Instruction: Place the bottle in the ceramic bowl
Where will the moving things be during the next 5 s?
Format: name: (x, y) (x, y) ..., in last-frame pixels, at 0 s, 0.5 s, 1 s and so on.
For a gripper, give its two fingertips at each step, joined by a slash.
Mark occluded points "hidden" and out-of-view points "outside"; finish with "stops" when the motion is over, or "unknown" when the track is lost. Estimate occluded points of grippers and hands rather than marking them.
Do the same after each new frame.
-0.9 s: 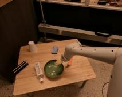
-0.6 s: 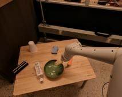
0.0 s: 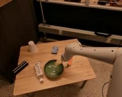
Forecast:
robot's right gripper: (55, 64)/(65, 59) (55, 64)/(66, 59) (55, 64)/(66, 59) (49, 62)/(59, 55) (31, 64)/(42, 53) (26, 70)/(37, 58) (25, 73)/(34, 62) (26, 71)/(36, 61) (28, 71)/(38, 62) (30, 73)/(39, 64) (33, 69)/(37, 66)

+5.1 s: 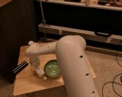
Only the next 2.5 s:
clear plastic bottle with white cap: (39, 71) (40, 67) (42, 61) (47, 63) (52, 64) (54, 63)
robot's right gripper: (33, 69)/(36, 67) (35, 63)/(36, 63) (39, 56)/(40, 56) (44, 58)/(44, 57) (47, 63)/(51, 58) (47, 64)/(53, 55)

